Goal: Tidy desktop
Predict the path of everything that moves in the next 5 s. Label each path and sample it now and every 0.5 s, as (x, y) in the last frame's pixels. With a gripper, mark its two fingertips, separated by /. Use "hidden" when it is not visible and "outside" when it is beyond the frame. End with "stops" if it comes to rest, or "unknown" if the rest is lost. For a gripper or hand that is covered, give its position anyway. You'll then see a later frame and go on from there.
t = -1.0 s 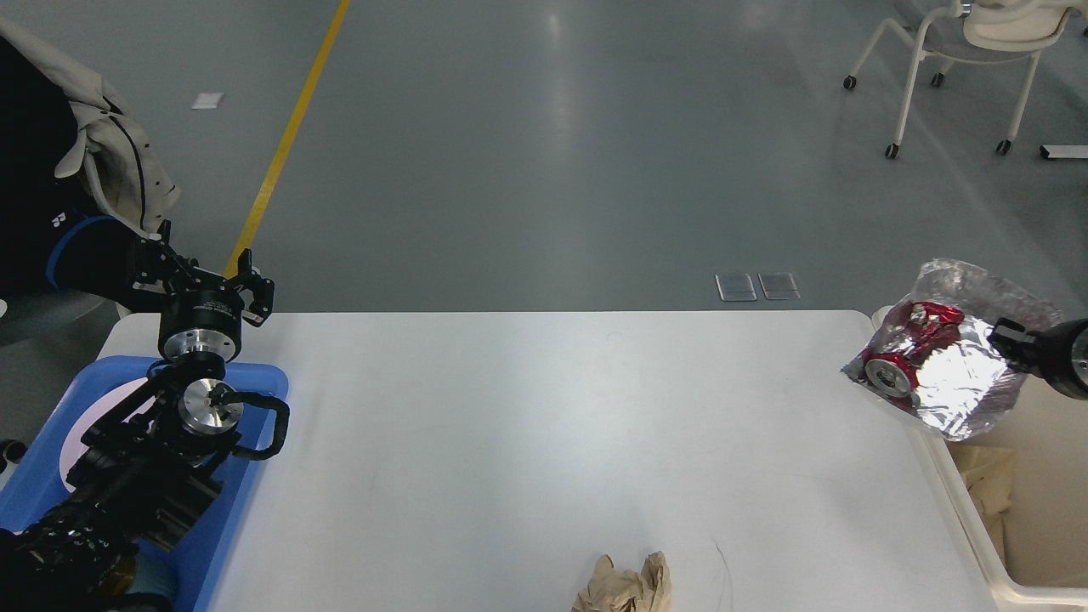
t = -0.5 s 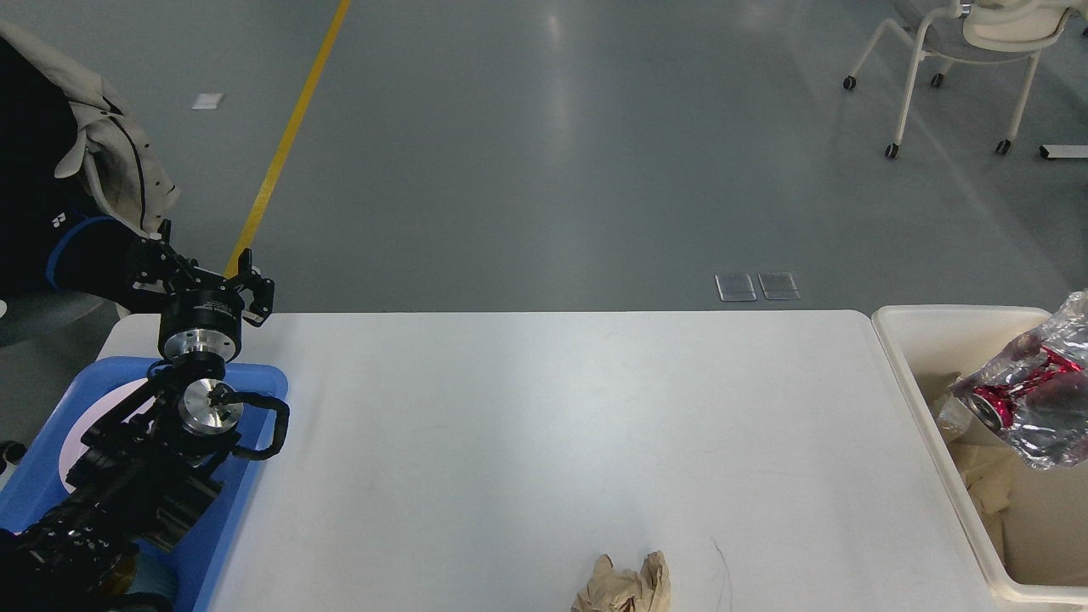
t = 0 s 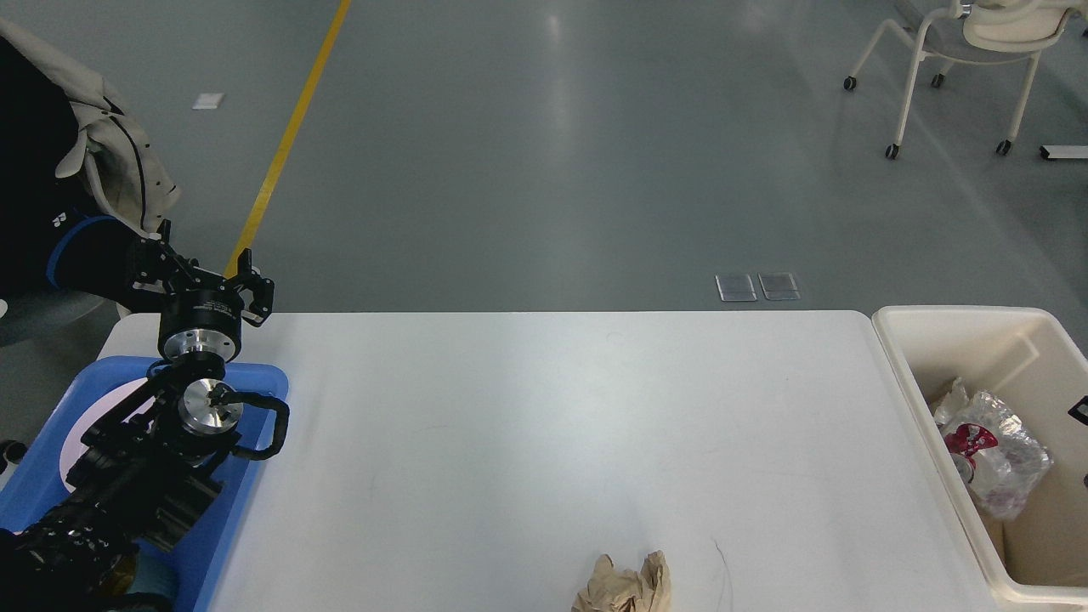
silvery plastic bag with red can: (993, 450) (1001, 508) (1000, 517) (1000, 517) (1000, 517) hidden hidden (1000, 517) stops
crumpled brown paper: (624, 590) (624, 590) (624, 590) (624, 590) (624, 590) (622, 590) (617, 575) (612, 559) (614, 551) (705, 483) (763, 397)
robot's right gripper: outside (1047, 272)/outside (786, 247)/(856, 280) (699, 366)/(784, 377) (666, 509)/(741, 548) (638, 594)/outside (628, 570)/outside (621, 533)/(649, 590) (634, 537)/(634, 537) (709, 480)/(709, 480) (752, 363)/(752, 363)

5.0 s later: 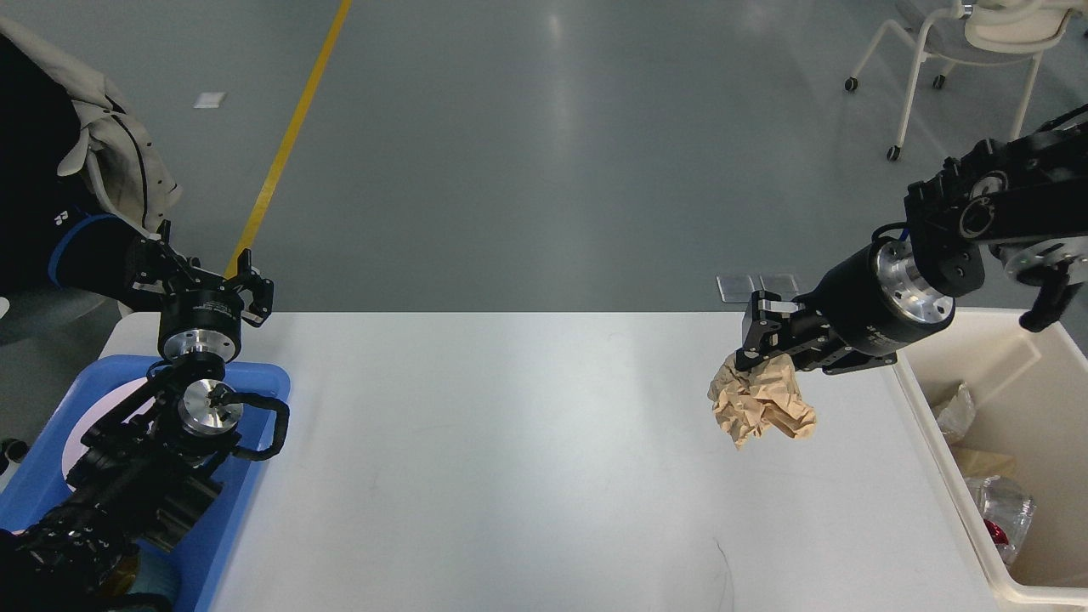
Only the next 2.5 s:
crumpled brown paper: (762, 398) (855, 354) (1031, 384) (1006, 426) hidden hidden
robot's right gripper: (752, 364)/(752, 364) (858, 321)/(858, 321) (1074, 358)/(1074, 358) (1036, 360)/outside (1042, 319)/outside (926, 200)/(884, 258)

